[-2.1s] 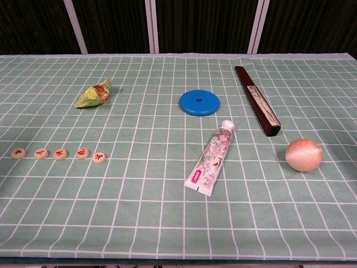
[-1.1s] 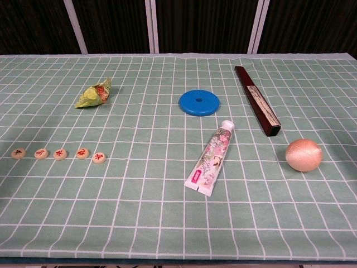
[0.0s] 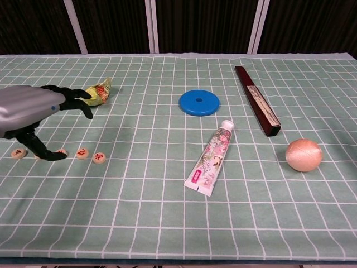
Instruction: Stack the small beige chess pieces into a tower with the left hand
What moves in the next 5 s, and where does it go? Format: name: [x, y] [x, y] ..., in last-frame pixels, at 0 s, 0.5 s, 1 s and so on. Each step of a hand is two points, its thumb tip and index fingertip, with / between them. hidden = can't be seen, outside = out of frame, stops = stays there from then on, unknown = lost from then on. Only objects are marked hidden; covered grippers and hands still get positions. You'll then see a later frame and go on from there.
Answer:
beige chess piece with red character: [99, 158] [99, 158] [98, 159] [96, 160] [94, 160] [85, 148] [71, 142] [64, 147] [60, 150] stops
left robot hand: [66, 156]/[91, 118] [88, 163]/[104, 141] [93, 167]/[104, 152] [93, 166]/[100, 155] [91, 166]/[99, 155] [82, 155]/[91, 144] [68, 148]/[76, 137] [61, 153]/[69, 142] [56, 156]/[65, 145] stops

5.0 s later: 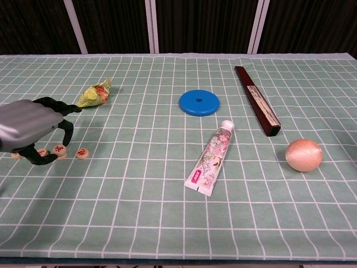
beige chess piece with red character: [83, 154] [83, 154] [83, 154] [83, 154] [83, 154] [83, 153] [83, 153] [81, 152] [79, 144] [61, 139] [56, 145]
left robot hand: [56, 156]/[65, 145] [56, 157]/[65, 146] [55, 157]/[65, 146] [56, 157]/[66, 146] [62, 154]/[74, 138] [73, 159]/[86, 141] [81, 159]/[91, 146] [79, 159]/[87, 147] [77, 151]/[85, 140] [59, 146]/[66, 134] [54, 152]/[62, 141]

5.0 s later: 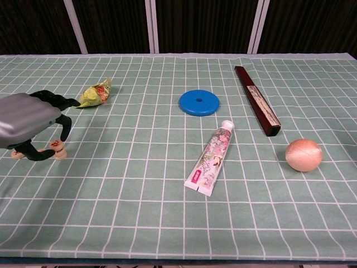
beige chess piece with red character: [41, 154] [41, 154] [41, 154] [41, 154] [41, 154] [41, 154] [41, 154] [41, 154] [41, 154] [40, 148] [46, 137]
left robot hand: [54, 152]/[62, 141] [54, 153]/[62, 142] [54, 153]/[63, 142] [50, 149]/[61, 136] [41, 147]/[53, 131] [35, 157]/[46, 141] [38, 160]/[48, 145] [39, 160]/[48, 147] [39, 160]/[47, 148] [37, 155]/[45, 143] [43, 143]/[51, 132]

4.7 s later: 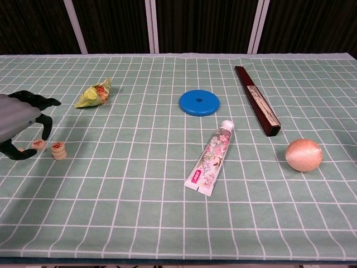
beige chess piece with red character: [38, 145] [51, 132] [52, 138] [54, 143] stops
left robot hand: [36, 151]/[44, 140] [48, 138]/[56, 127] [49, 144]/[57, 133] [51, 150]/[59, 139] [52, 150]/[61, 139] [48, 147]/[59, 134] [31, 147]/[44, 130] [16, 157]/[28, 140] [15, 162]/[24, 148] [14, 162]/[22, 148] [12, 162]/[19, 149]

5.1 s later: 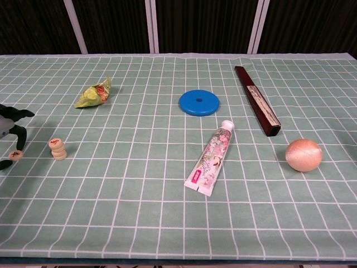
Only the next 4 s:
beige chess piece with black character: [16, 156] [16, 156] [18, 151] [29, 139] [48, 136] [52, 138] [53, 140] stops
left robot hand: [12, 162]/[19, 150] [12, 162]/[20, 151] [13, 157]/[21, 146] [25, 145]/[32, 133] [44, 142]/[52, 130] [48, 144]/[55, 132] [48, 146]/[56, 134] stops

